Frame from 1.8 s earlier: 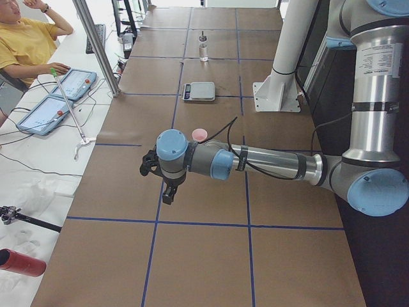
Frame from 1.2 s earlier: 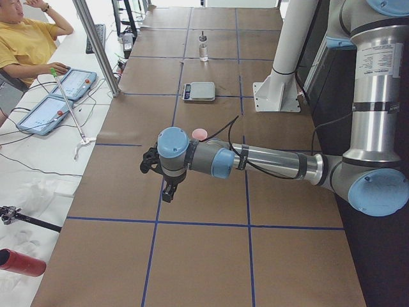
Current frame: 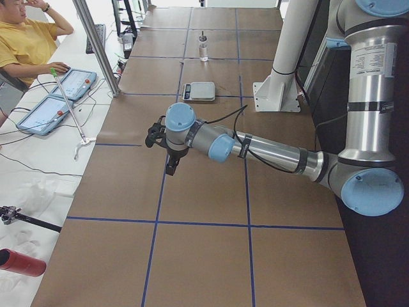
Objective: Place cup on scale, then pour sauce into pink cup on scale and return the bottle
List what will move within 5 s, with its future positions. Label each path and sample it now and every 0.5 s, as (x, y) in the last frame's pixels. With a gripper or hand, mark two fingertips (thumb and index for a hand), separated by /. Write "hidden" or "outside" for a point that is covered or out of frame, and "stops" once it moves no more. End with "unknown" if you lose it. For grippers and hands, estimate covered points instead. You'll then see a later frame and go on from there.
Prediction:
pink cup: hidden (200, 139) (200, 139) (200, 139) (200, 135) (200, 131) (200, 120) (200, 102) (201, 84) stops
robot's left gripper: (178, 163)/(185, 144) (195, 149)/(198, 133) (199, 149)/(201, 133) (198, 151)/(200, 136) (200, 150)/(202, 137) (202, 144)/(202, 142) (200, 118)/(200, 118) (203, 87)/(203, 86) (202, 84)/(202, 83) stops

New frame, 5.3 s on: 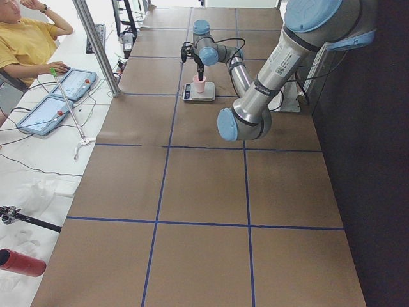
human hand on the right: (22, 4)/(19, 1) (22, 4)/(18, 1) (21, 4)/(18, 1) (21, 4)/(17, 1) (25, 6)/(21, 2) (29, 8)/(25, 3) (29, 8)/(27, 3) (30, 8)/(30, 3) (30, 9)/(32, 4) (32, 10)/(32, 4) (33, 11)/(31, 5)
robot's left gripper: (202, 80)/(202, 70) (200, 81)/(200, 67) (198, 86)/(199, 73) (196, 88)/(197, 75) (185, 111)/(190, 98) (167, 137)/(176, 125) (149, 166)/(162, 150) (147, 169)/(161, 154) (147, 168)/(160, 153) stops
robot's right gripper: (204, 6)/(201, 3) (203, 9)/(202, 6) (207, 24)/(206, 21) (217, 37)/(216, 33) (217, 45)/(215, 39) (214, 46)/(213, 39) (209, 44)/(210, 38) (209, 47)/(209, 41) (209, 49)/(209, 42) stops

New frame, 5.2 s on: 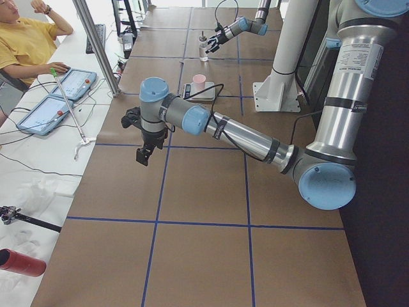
clear glass sauce bottle: (203, 49) (203, 49) (203, 49) (203, 49) (203, 48) (199, 48) (196, 47) (193, 46) (196, 48) (199, 49) (199, 52)
human hand on the right: (34, 12)/(31, 6) (33, 12)/(31, 6) (32, 11)/(28, 6) (29, 11)/(22, 5) (26, 11)/(17, 5) (26, 11)/(17, 5) (27, 12)/(17, 5) (27, 12)/(17, 5) (28, 12)/(22, 6) (29, 12)/(27, 8) (32, 14)/(29, 8)
robot's right gripper: (208, 53)/(207, 46) (207, 53)/(207, 46) (207, 54)/(206, 47) (207, 55)/(206, 48) (206, 55)/(205, 49) (203, 54)/(202, 49) (198, 55)/(197, 49) (194, 54)/(193, 46) (197, 55)/(196, 46) (201, 57)/(199, 47) (204, 58)/(202, 48)

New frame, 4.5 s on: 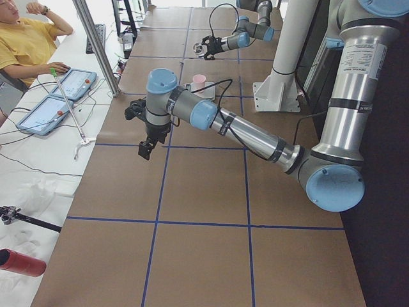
human hand on the right: (29, 12)/(27, 8) (32, 14)/(29, 8) (36, 15)/(32, 9) (38, 16)/(33, 9) stops

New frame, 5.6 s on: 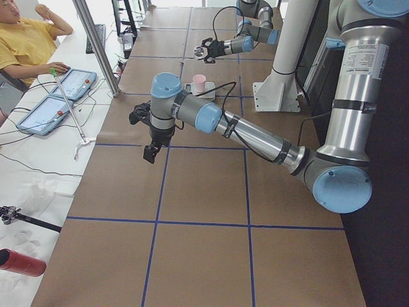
clear glass sauce bottle: (200, 52) (199, 51) (200, 47) (202, 44) (202, 44) (201, 47) stops
human hand on the left: (65, 65)/(70, 68) (65, 65)/(70, 68) (39, 40)/(41, 40) (11, 13)/(9, 9) (10, 15)/(7, 10) (21, 24)/(21, 23) (32, 34)/(34, 36) (41, 43)/(45, 48) (49, 54)/(52, 58) (53, 59)/(55, 63) (53, 60)/(56, 63)
robot's right gripper: (200, 60)/(198, 49) (199, 60)/(199, 52) (201, 55)/(202, 49) (203, 51)/(204, 45) (203, 53)/(205, 47) (203, 55)/(205, 49) stops

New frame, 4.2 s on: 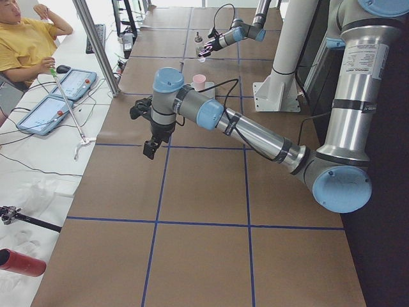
human hand on the right: (42, 19)/(34, 9) (40, 18)/(33, 9) (39, 18)/(32, 9) (39, 18)/(32, 9) (39, 18)/(32, 9) (39, 18)/(32, 8) (39, 17)/(32, 9) (38, 17)/(33, 9) (35, 15)/(31, 8) (31, 11)/(29, 6) (27, 9)/(25, 5)
robot's right gripper: (201, 56)/(203, 51) (201, 56)/(203, 51) (201, 56)/(203, 51) (201, 56)/(203, 51) (201, 57)/(204, 49) (202, 56)/(205, 48) (207, 54)/(209, 46) (213, 54)/(214, 46) (217, 50)/(218, 42) (213, 45)/(213, 37) (206, 34)/(206, 27)

